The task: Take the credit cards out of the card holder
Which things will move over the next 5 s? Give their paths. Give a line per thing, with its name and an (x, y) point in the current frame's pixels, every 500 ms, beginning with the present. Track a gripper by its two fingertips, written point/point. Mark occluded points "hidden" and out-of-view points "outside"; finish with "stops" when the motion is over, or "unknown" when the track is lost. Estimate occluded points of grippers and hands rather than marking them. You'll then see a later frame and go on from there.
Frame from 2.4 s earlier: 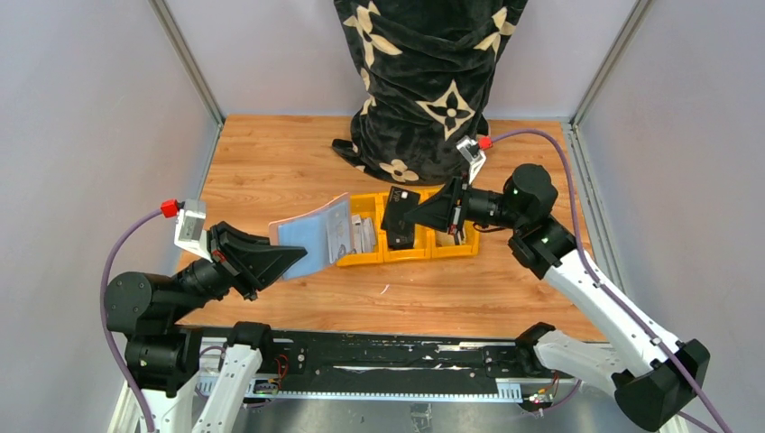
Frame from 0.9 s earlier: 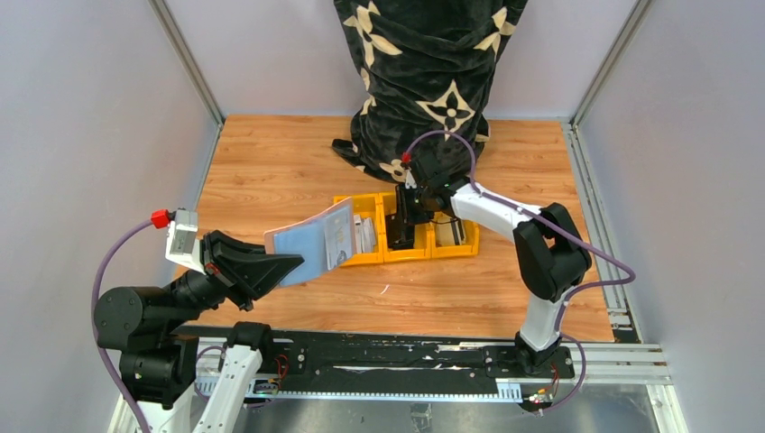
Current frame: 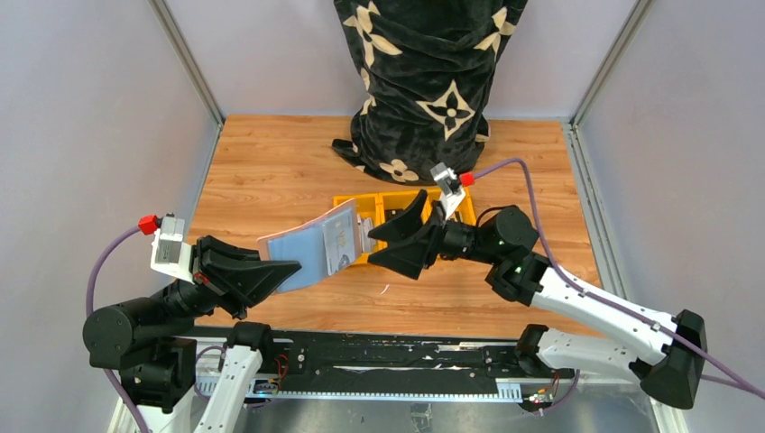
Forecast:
pink card holder with blue sleeves: (312, 248) (315, 241) (318, 238) (315, 274) (308, 310) (302, 304) (301, 290) (298, 287) (296, 286) (304, 276) (329, 271)
silver-white credit card: (341, 238) (344, 232) (348, 230) hidden hidden hidden (303, 269) (299, 264) (298, 262) (302, 256) (317, 256)
robot's left gripper: (298, 261)/(298, 261) (297, 262)/(297, 262) (283, 240)/(300, 274) (282, 248)/(304, 296) (307, 273)/(316, 315) (313, 296)/(314, 297) (305, 267)/(305, 267) (301, 263)/(301, 263) (300, 262)/(300, 263) (300, 259)/(301, 264) (313, 255)/(318, 282)
robot's right gripper: (368, 259)/(367, 235) (346, 273)/(339, 251) (360, 249)/(360, 249) (355, 287)/(355, 287) (334, 304)/(334, 304) (328, 313)/(327, 294) (326, 307)/(326, 271) (320, 283)/(321, 255) (319, 263)/(323, 239) (313, 268)/(313, 266) (339, 267)/(339, 267)

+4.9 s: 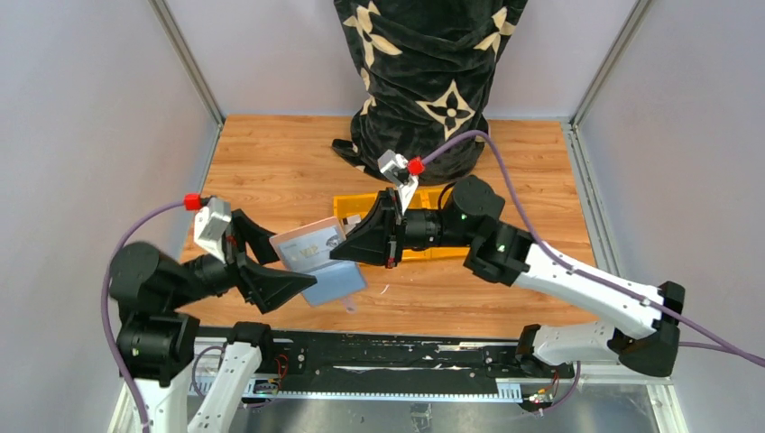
pink card holder with blue sleeves: (319, 261) (335, 282) (344, 296) (342, 290) (337, 279) (335, 283) (335, 289) (332, 267) (328, 255) stops
silver-white credit card: (311, 246) (319, 268) (322, 285) (319, 280) (315, 271) (315, 278) (315, 289) (314, 270) (312, 261) stops
robot's left gripper: (307, 248)/(315, 278) (320, 282)/(321, 300) (323, 295)/(323, 298) (321, 289)/(321, 290) (320, 281)/(322, 295) (323, 290)/(322, 302) (322, 299)/(322, 300) (322, 276)/(322, 276) (319, 265)/(320, 265) (320, 266)/(320, 267) (322, 269)/(322, 276)
robot's right gripper: (329, 254)/(329, 254) (340, 286)/(340, 286) (331, 289)/(331, 289) (347, 308)/(345, 290) (341, 285)/(341, 285) (340, 285)/(340, 285) (339, 294)/(338, 286) (370, 255)/(373, 235) (330, 277)/(333, 263) (324, 274)/(325, 269) (323, 272)/(323, 272)

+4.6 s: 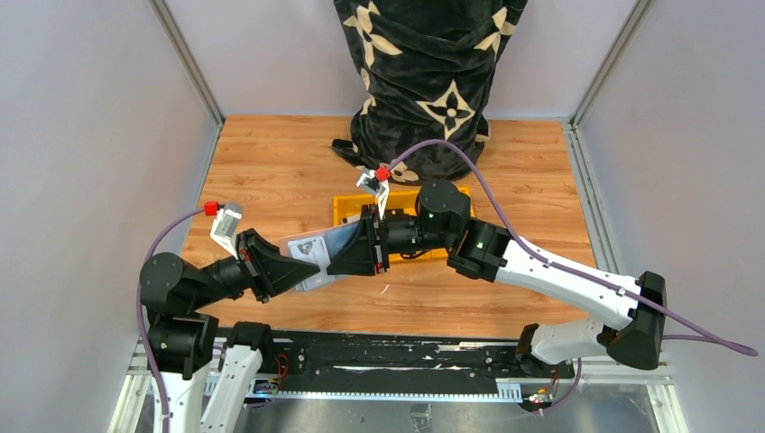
robot's right gripper: (324, 273)/(325, 270) (323, 273)/(323, 273) (337, 281)/(337, 281) (334, 280)/(333, 272) (327, 280)/(325, 271) (320, 267)/(320, 265) (326, 271)/(326, 271) (337, 273)/(337, 273) stops

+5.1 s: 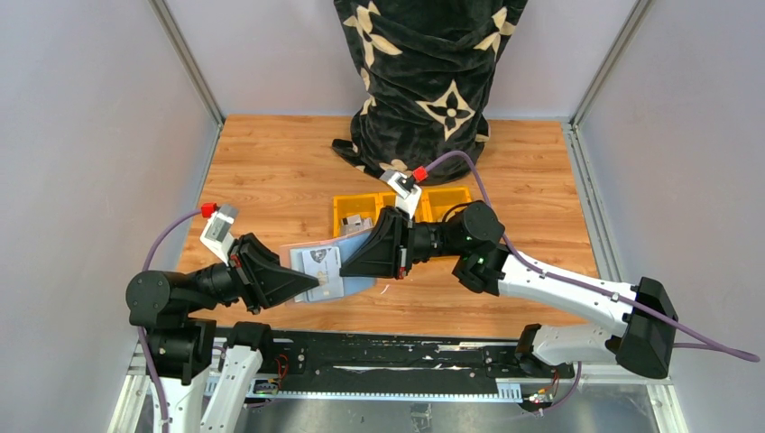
pink card holder with blue sleeves: (331, 266) (327, 263) (323, 263) (320, 265) (316, 265) (315, 263) (316, 264) (322, 269) stops
robot's right gripper: (340, 274)/(340, 274) (348, 276)/(345, 271) (337, 277)/(333, 268) (327, 273)/(327, 273) (326, 274)/(326, 274) (333, 280)/(331, 277) (326, 280)/(322, 272) (324, 277)/(324, 277) (335, 280)/(335, 280) (341, 280)/(341, 279) (341, 285)/(336, 277)

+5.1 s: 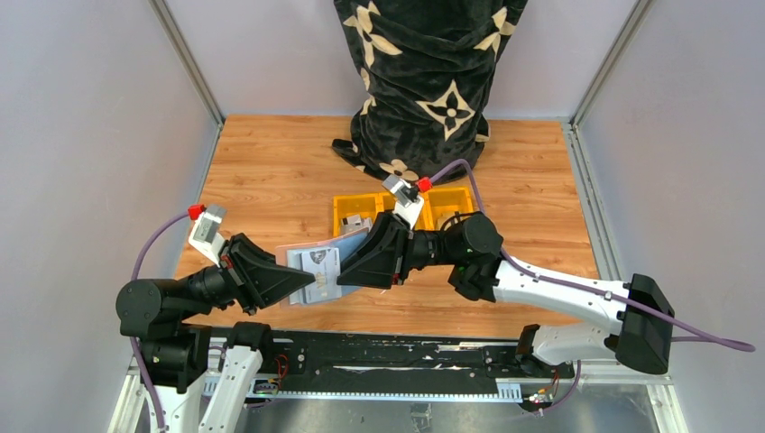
silver-white credit card: (317, 275) (318, 277) (331, 276) (331, 264) (346, 259) (396, 224) (389, 219) (358, 229) (360, 235) stops
robot's left gripper: (314, 273)/(314, 275) (313, 274)/(313, 277) (312, 277)/(312, 278) (310, 265)/(311, 267) (310, 266)/(310, 267) (308, 266)/(308, 268) (310, 271)/(311, 273) (313, 281)/(313, 283) (317, 280)/(318, 282) (320, 260)/(321, 261) (316, 240)/(317, 241)
robot's right gripper: (336, 283)/(333, 277) (334, 279)/(334, 279) (345, 281)/(345, 281) (340, 286)/(335, 277) (340, 274)/(340, 274) (399, 234)/(399, 234) (386, 228)/(386, 228) (349, 234)/(349, 234) (341, 227)/(355, 227) (360, 200)/(380, 196) (416, 211)/(438, 212)

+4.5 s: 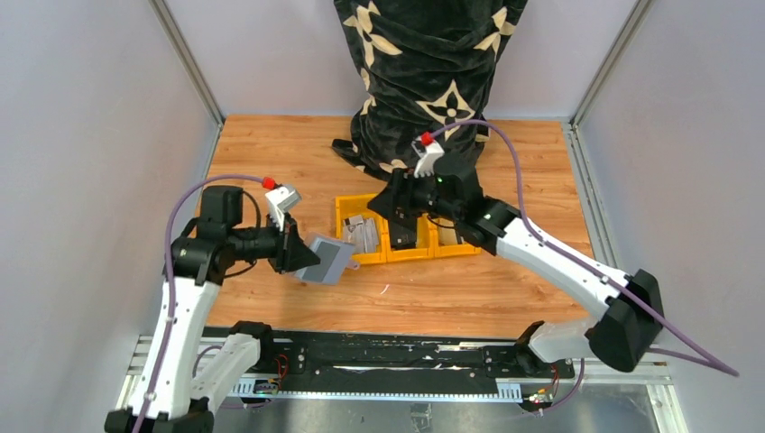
pink card holder with blue sleeves: (325, 260) (315, 256) (306, 252) stops
robot's left gripper: (320, 259)/(321, 259) (316, 240)/(317, 241) (300, 236)/(301, 237) (301, 238)/(311, 251) (312, 246)/(320, 258) (315, 252)/(324, 266) (300, 210)/(323, 237) (283, 221)/(312, 231) (274, 214)/(306, 220) (268, 199)/(301, 203) (268, 201)/(301, 205)
robot's right gripper: (368, 202)/(388, 198) (419, 212)/(441, 213) (439, 211)/(461, 215) (439, 216)/(461, 221) (441, 221)/(464, 225) (454, 217)/(477, 222) (503, 214)/(534, 227) (527, 225)/(560, 239) (525, 227)/(557, 239) (513, 218)/(546, 223) (512, 216)/(545, 221)

